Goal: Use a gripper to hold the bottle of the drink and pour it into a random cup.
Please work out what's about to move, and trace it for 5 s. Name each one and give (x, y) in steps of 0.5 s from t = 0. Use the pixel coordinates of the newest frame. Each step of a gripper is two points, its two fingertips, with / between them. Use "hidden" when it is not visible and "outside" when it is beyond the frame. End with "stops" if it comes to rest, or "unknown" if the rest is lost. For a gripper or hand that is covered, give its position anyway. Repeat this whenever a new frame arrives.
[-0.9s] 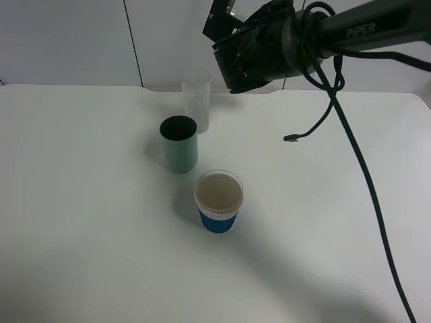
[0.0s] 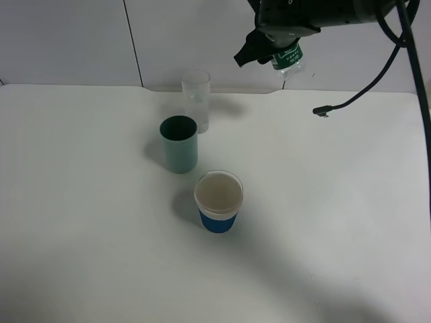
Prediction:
clear plastic bottle with green label: (275, 40) (253, 71) (247, 71) (256, 76) (252, 107) (244, 121) (242, 126) stops
black robot gripper: (259, 61)/(284, 38) (240, 83)/(266, 67) (232, 82)/(259, 69) (237, 86)/(261, 71) (234, 119)/(257, 105) (228, 134)/(250, 118) (223, 137)/(247, 118) (221, 136)/(246, 114) (220, 114)/(249, 87) outside outside

